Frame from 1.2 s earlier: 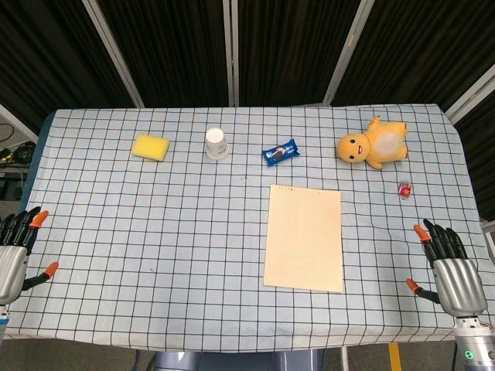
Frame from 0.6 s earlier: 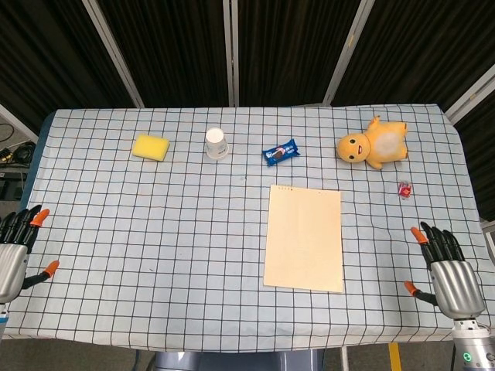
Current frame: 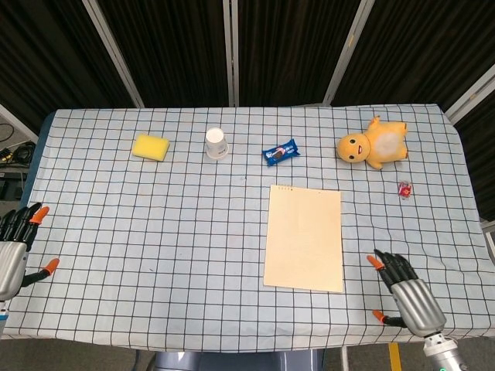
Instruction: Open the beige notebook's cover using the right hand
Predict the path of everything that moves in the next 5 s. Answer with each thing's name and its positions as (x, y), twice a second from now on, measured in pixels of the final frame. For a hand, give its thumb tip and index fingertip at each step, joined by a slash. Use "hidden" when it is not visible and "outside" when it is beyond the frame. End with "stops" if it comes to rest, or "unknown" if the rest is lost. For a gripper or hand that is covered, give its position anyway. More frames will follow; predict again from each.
beige notebook: (304, 238) (304, 238) (304, 238) (304, 237) (303, 232) (299, 224) (299, 228) (308, 251) (321, 278) (327, 284) (334, 243)
left robot hand: (58, 259)/(49, 207) (55, 258)/(43, 205) (53, 257)/(41, 205) (54, 257)/(42, 204) (56, 257)/(43, 205) (56, 257)/(42, 204) (55, 256)/(40, 203) (54, 256)/(38, 202) (55, 255)/(39, 202) (54, 252)/(38, 199) (53, 249)/(36, 197)
right robot hand: (374, 311)/(367, 256) (344, 308)/(334, 261) (328, 298)/(318, 258) (325, 290)/(317, 255) (326, 281)/(318, 250) (323, 265)/(314, 237) (322, 251)/(313, 230) (332, 252)/(325, 247) (356, 264)/(348, 259) (370, 230)/(364, 223) (385, 164)/(382, 156)

